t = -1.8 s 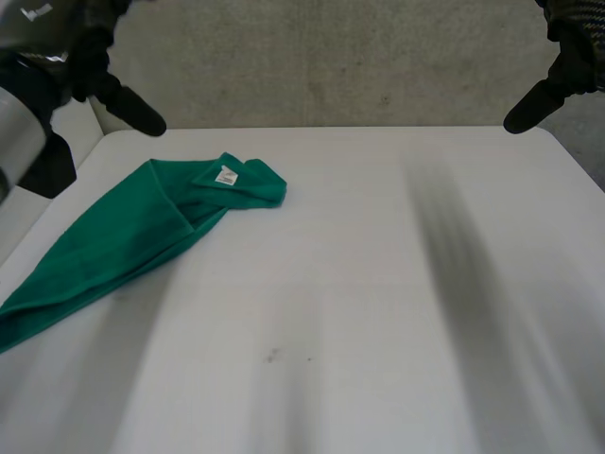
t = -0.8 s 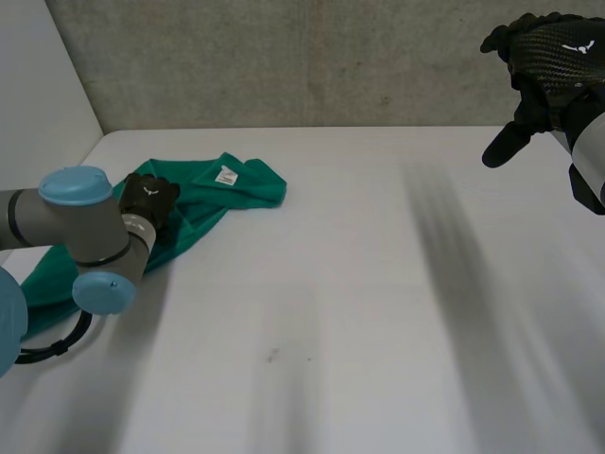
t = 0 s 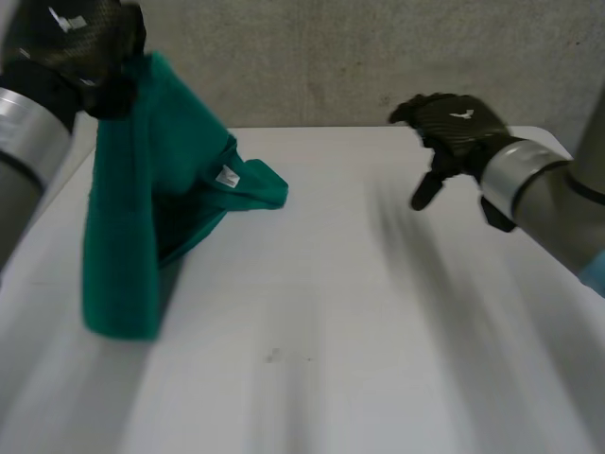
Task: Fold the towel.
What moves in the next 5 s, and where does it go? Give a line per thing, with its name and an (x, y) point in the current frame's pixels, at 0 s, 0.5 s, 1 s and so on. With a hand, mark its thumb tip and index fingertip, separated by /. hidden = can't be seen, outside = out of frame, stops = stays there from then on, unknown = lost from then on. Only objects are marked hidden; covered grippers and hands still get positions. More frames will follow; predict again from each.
green towel: (161, 189) (232, 213) (272, 193) (311, 215) (340, 256) (340, 258) (340, 257) (331, 246) (345, 244) (333, 229) (322, 214)
left robot hand: (130, 90)/(140, 54) (149, 75)/(158, 36) (137, 105)/(144, 77) (137, 143)/(143, 120) (137, 177)/(141, 154) (129, 181)/(134, 156) (130, 184)/(135, 159) (131, 184)/(136, 160) (113, 211)/(121, 187) (121, 211)/(128, 188) (129, 210)/(135, 189)
right robot hand: (416, 205)/(390, 120) (264, 218)/(253, 175) (349, 159)/(332, 123) (405, 213)/(384, 162) (459, 332)/(431, 254) (478, 350)/(454, 286) (475, 341)/(458, 285) (480, 300)/(467, 274) (573, 246)/(550, 218) (545, 231)/(527, 206) (518, 216)/(504, 194)

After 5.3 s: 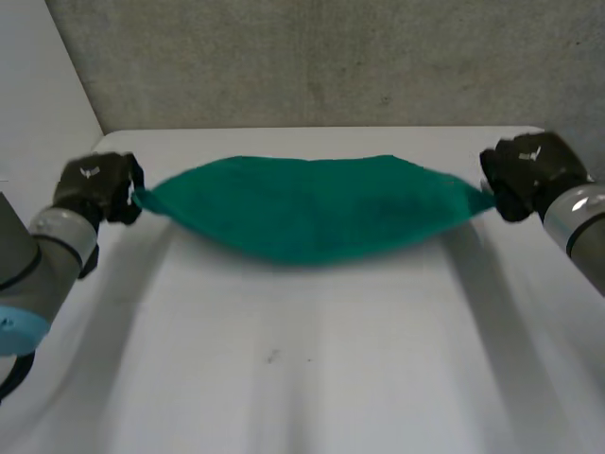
green towel: (315, 205) (319, 267) (323, 104) (318, 191) (345, 276) (354, 274) (352, 230) (347, 226) (341, 234) stops
left robot hand: (133, 210)/(139, 189) (91, 234)/(101, 209) (74, 11)/(85, 0) (134, 182)/(142, 164) (118, 313)/(133, 288) (148, 260)/(159, 234) (166, 184)/(173, 160) (158, 206)/(169, 175) (146, 251)/(161, 211) (151, 292)/(168, 247) (171, 308)/(181, 272)
right robot hand: (501, 207)/(491, 186) (554, 305)/(519, 279) (594, 8)/(581, 0) (512, 195)/(495, 163) (572, 330)/(534, 293) (539, 266)/(520, 236) (520, 187)/(510, 162) (529, 207)/(520, 183) (544, 252)/(534, 227) (554, 279)/(545, 255) (558, 281)/(550, 259)

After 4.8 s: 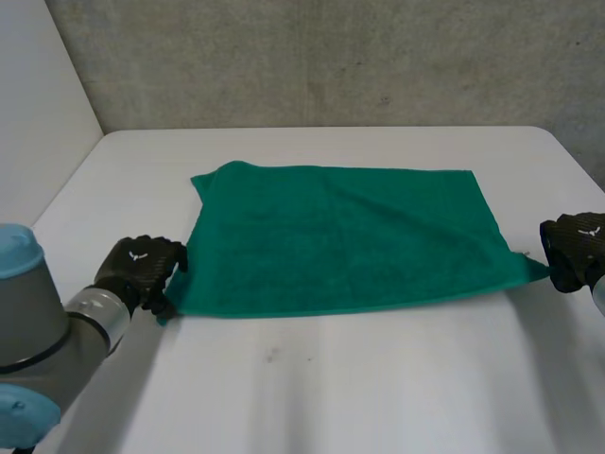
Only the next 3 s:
green towel: (337, 238) (340, 236) (350, 233) (340, 265) (347, 255) stops
left robot hand: (170, 312)/(183, 268) (171, 301)/(179, 278) (98, 228)/(110, 201) (163, 241)/(176, 219) (187, 219)/(198, 196) (187, 223)/(202, 189) (186, 225)/(205, 184)
right robot hand: (558, 281)/(549, 258) (559, 282)/(550, 259) (603, 227)/(596, 191) (537, 253)/(519, 224) (509, 210)/(497, 180) (505, 260)/(495, 223) (503, 290)/(493, 250)

